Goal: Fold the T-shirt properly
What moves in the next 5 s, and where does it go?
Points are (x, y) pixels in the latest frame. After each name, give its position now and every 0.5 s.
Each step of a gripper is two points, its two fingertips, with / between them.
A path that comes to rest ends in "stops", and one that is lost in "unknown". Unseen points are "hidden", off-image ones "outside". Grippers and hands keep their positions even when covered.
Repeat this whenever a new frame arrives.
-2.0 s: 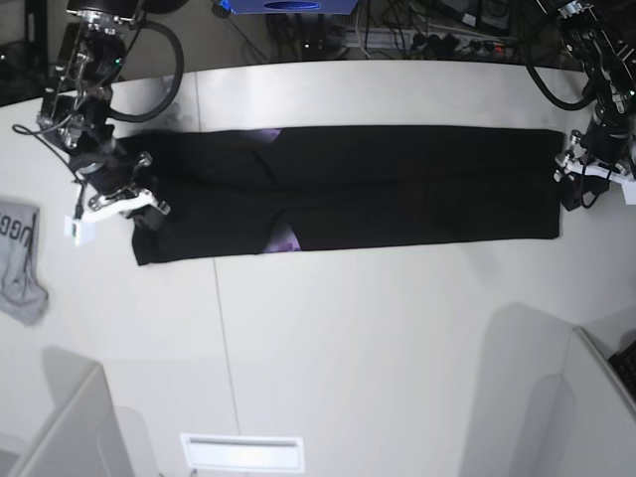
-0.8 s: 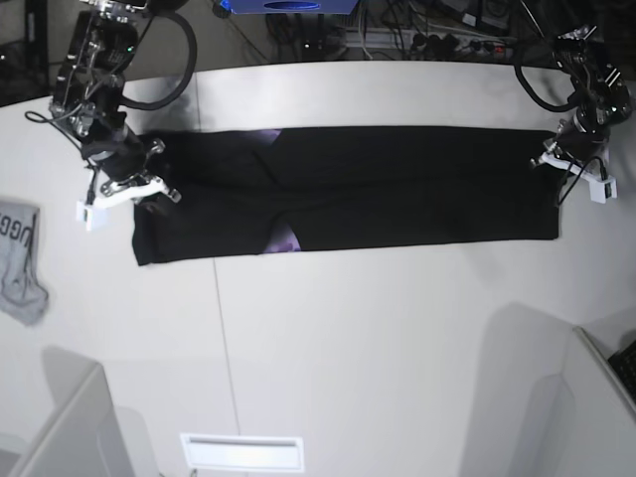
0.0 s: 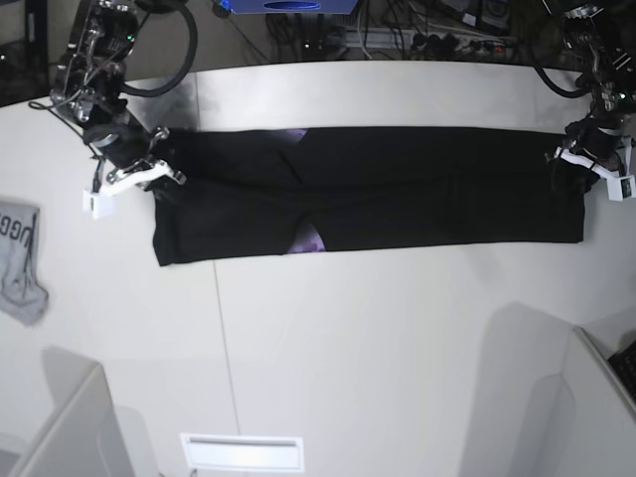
black T-shirt with orange and purple print: (365, 191) (347, 191) (328, 191) (317, 191) (308, 192) (303, 192) stops
robot's left gripper: (573, 196)/(570, 196) (511, 198)/(507, 197) (447, 193)/(443, 192) (385, 202)/(380, 201) (345, 205)/(341, 204) (328, 200)/(324, 198) (318, 199)/(314, 197) (325, 203)/(307, 197) (328, 218)/(321, 216) (521, 183)/(520, 183) (513, 179)/(513, 179)
robot's right gripper: (172, 206)/(172, 206) (173, 201)/(173, 201) (176, 192)/(176, 191) (175, 194)/(175, 194) (174, 196)/(174, 195) (174, 198)/(174, 198) (174, 198)/(174, 198) (174, 198)/(174, 198) (174, 206)/(174, 206) (167, 242)/(136, 218) (177, 224)/(145, 205)

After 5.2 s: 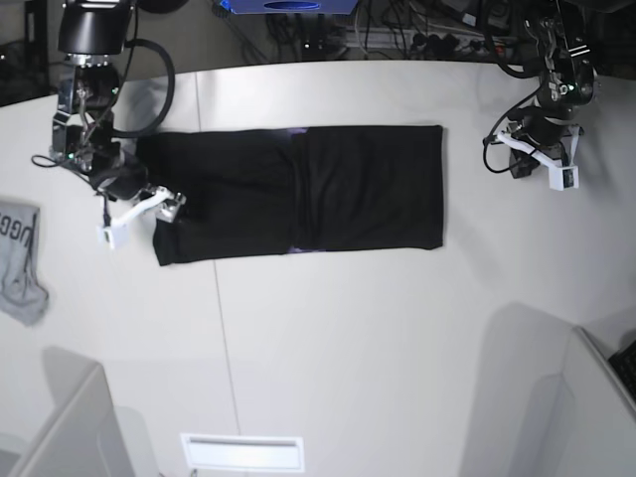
black T-shirt with orange and purple print: (298, 191) (301, 190) (290, 197) (300, 201) (325, 201) (345, 199) (360, 196) (361, 196) stops
robot's left gripper: (513, 178)/(513, 178) (472, 190)/(472, 190) (421, 206)/(421, 206) (413, 205)/(413, 205) (413, 203)/(413, 203) (413, 200)/(413, 200) (416, 196)/(415, 196) (429, 185)/(429, 185) (520, 173)/(519, 173) (537, 172)/(537, 172) (536, 172)/(536, 172)
robot's right gripper: (193, 222)/(158, 206) (201, 205)/(188, 200) (187, 221)/(183, 220) (225, 241)/(222, 240) (280, 235)/(276, 234) (342, 229)/(338, 229) (379, 213)/(375, 213) (375, 213)/(371, 213) (388, 213)/(363, 210) (414, 211)/(387, 211) (472, 182)/(445, 193)

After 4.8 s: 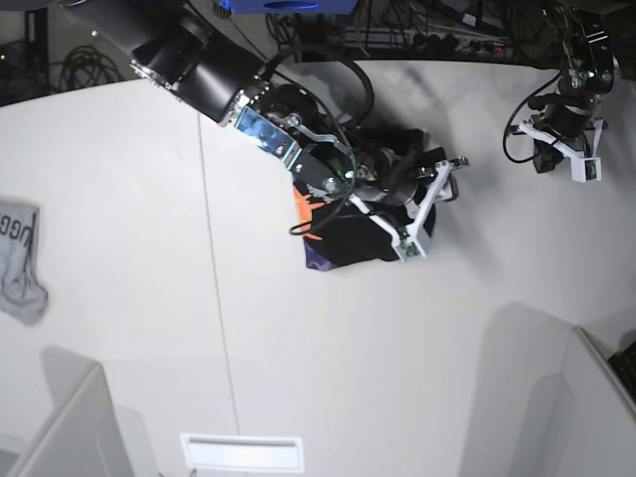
black T-shirt with orange and purple print: (363, 196) (368, 191) (371, 189) (371, 189) (371, 188) (362, 180) (331, 166) (319, 163) stops
robot's left gripper: (537, 172)/(536, 172) (531, 170)/(531, 170) (474, 184)/(474, 184) (445, 197)/(408, 195) (412, 193)/(402, 194) (395, 194)/(390, 192) (352, 190)/(349, 184) (319, 186)/(319, 179) (316, 187)/(316, 179) (310, 237)/(316, 188) (351, 315)/(325, 259)
robot's right gripper: (454, 200)/(426, 207) (438, 217)/(416, 224) (264, 243)/(264, 242) (256, 225)/(256, 225) (230, 208)/(230, 208) (161, 192)/(161, 192) (140, 149)/(140, 149) (136, 129)/(136, 129) (136, 126)/(136, 126) (137, 129)/(137, 128) (155, 139)/(155, 139)

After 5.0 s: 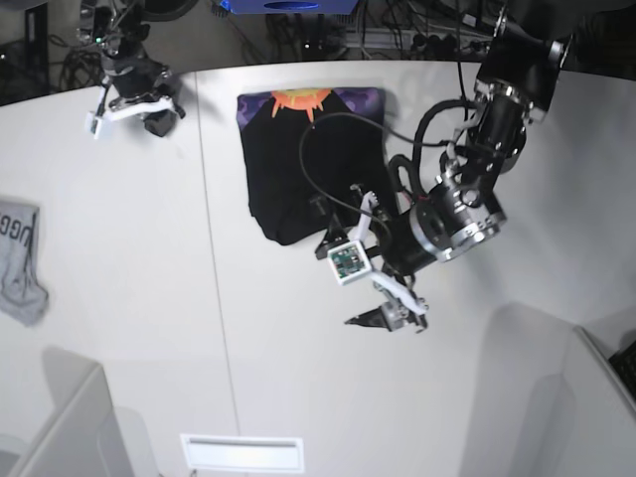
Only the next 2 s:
robot's left gripper: (351, 315)/(325, 259) (419, 221)/(419, 221) (430, 73)/(430, 73) outside outside
robot's right gripper: (155, 139)/(155, 139) (153, 114)/(152, 114) (165, 39)/(165, 39) outside outside

